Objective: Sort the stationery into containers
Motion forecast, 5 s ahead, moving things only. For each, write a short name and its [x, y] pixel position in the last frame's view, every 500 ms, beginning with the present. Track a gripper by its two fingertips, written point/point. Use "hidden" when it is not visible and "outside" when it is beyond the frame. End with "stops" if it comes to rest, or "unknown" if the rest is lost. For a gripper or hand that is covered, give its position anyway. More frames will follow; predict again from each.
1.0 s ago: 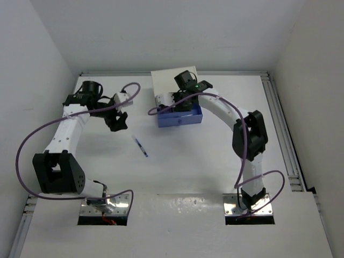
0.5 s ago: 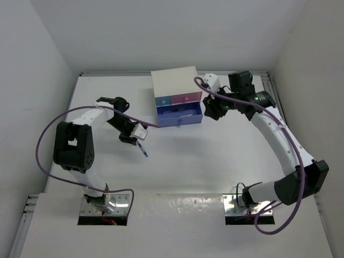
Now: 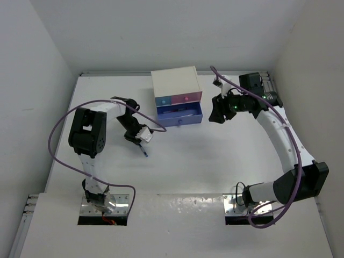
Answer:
blue pen: [140, 146] [142, 144] [163, 135] [169, 132] [175, 130] [183, 117] [185, 110] [183, 113] stops
robot's left gripper: [142, 140]/[138, 145] [140, 142]/[139, 143] [158, 128]/[157, 129] [167, 130]/[167, 131] [169, 127]/[168, 129] [146, 91]/[153, 112] [131, 110]/[143, 122] [130, 117]/[143, 129] [143, 115]/[152, 128] [171, 131]/[171, 131] [180, 133]/[180, 133]
robot's right gripper: [210, 119]/[216, 114] [204, 119]/[210, 115] [176, 128]/[181, 125] [167, 131]/[172, 129] [170, 135]/[170, 134] [186, 110]/[186, 109] [191, 107]/[191, 106] [184, 110]/[184, 108] [183, 97]/[184, 92] [188, 68]/[190, 66] [177, 83]/[179, 83]

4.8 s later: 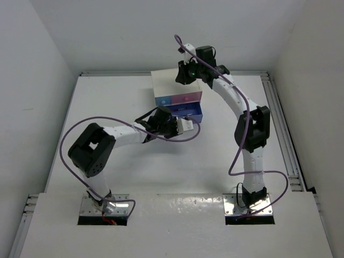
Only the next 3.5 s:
wide blue drawer: [180, 115] [180, 115] [179, 110] [178, 105] stops
robot's left gripper: [179, 133]/[179, 133] [180, 132]/[180, 132] [183, 123]/[183, 123] [183, 111]/[183, 111] [182, 109]/[182, 109] [182, 109]/[182, 109] [187, 115]/[187, 115] [149, 111]/[162, 123]
robot's right gripper: [177, 80]/[179, 79] [178, 88]/[179, 87] [177, 92]/[178, 91] [177, 92]/[178, 91] [177, 92]/[178, 92] [176, 92]/[178, 92] [186, 78]/[195, 80] [227, 94]/[243, 94]

